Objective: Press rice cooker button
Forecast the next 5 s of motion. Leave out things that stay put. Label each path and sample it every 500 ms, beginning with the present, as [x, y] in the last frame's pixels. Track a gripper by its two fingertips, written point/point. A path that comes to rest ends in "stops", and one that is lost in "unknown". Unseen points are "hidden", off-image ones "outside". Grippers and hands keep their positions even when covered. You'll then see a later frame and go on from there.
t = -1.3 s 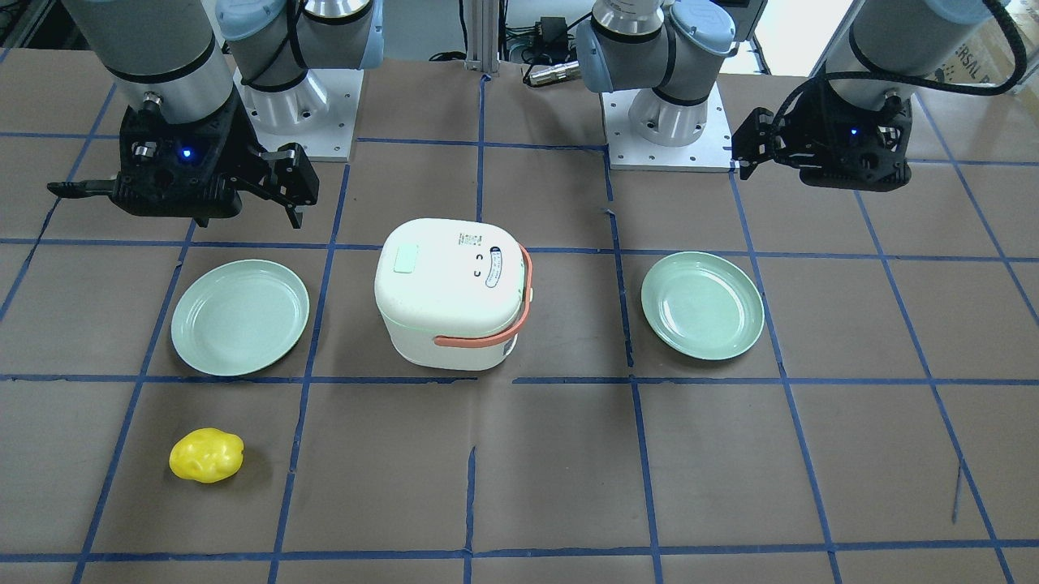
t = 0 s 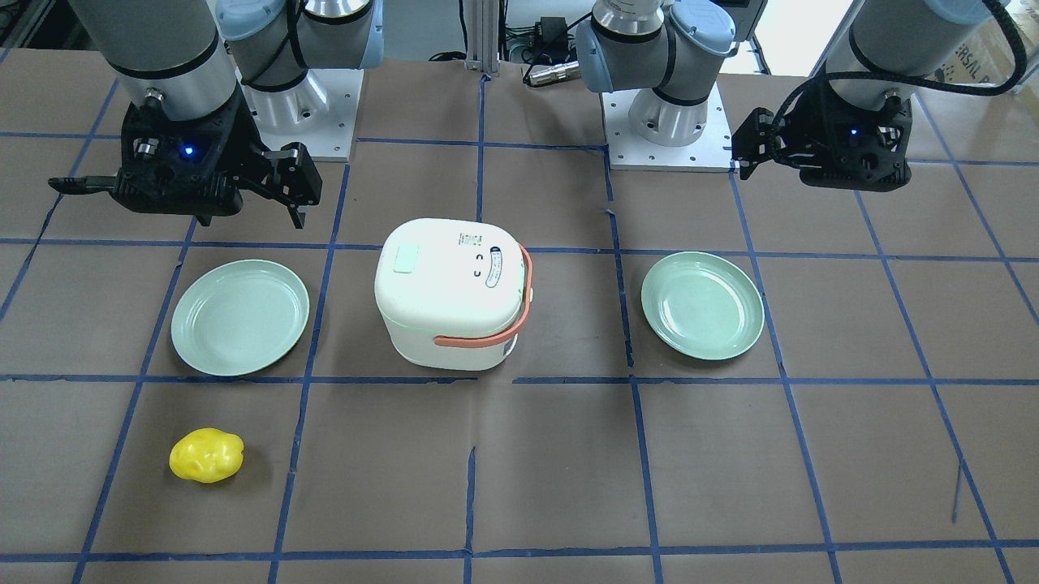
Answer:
left gripper: [300, 224]/[206, 224] [335, 224]/[246, 222] [370, 224]/[286, 220] [404, 224]/[326, 218] [397, 234]/[350, 232] [395, 246]/[373, 244] [398, 254]/[389, 253] [404, 258]/[396, 256] stops

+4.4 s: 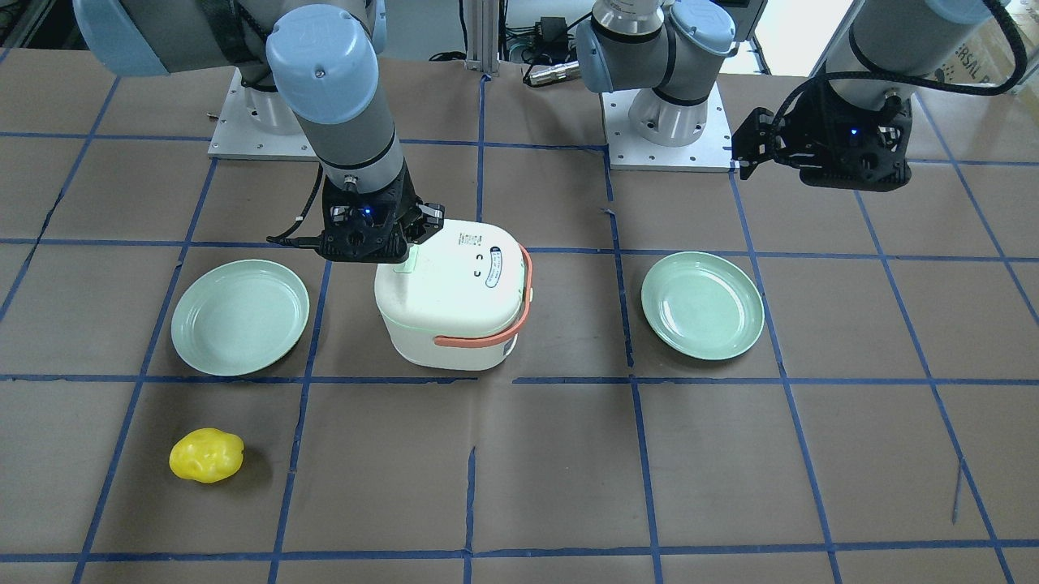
white rice cooker lid: [450, 273] [450, 273] [450, 273] [450, 271] [454, 264] [457, 256] [477, 247] [513, 237] stops
left gripper: [406, 261]/[398, 260] [406, 263]/[398, 261] [407, 265]/[399, 263] [407, 265]/[396, 263] [401, 257]/[376, 254] [396, 250]/[357, 246] [384, 246]/[320, 241] [358, 251]/[263, 247] [326, 260]/[232, 260] [311, 263]/[217, 264] [310, 260]/[216, 262]

